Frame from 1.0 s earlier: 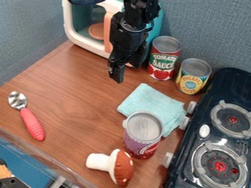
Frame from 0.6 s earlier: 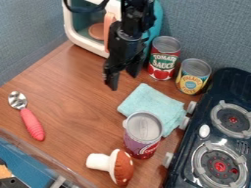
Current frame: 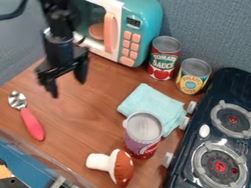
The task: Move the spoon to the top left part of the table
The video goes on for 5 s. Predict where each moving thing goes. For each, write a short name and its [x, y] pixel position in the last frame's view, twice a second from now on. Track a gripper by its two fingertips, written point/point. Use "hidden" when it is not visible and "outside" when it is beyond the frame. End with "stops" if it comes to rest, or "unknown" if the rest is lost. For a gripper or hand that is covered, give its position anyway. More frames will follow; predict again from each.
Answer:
spoon with pink handle: [27, 116] [27, 116] [27, 116] [27, 116] [27, 116] [28, 116] [31, 115] [35, 109] [53, 78] [71, 60] [86, 62]
black robot gripper: [55, 97]/[82, 83] [22, 124]/[53, 108] [5, 132]/[32, 117] [0, 131]/[28, 118] [10, 127]/[40, 114] [17, 125]/[44, 115] [24, 121]/[38, 117] [29, 115]/[43, 110] [48, 85]/[60, 79] [70, 66]/[78, 59] [87, 66]/[93, 58]

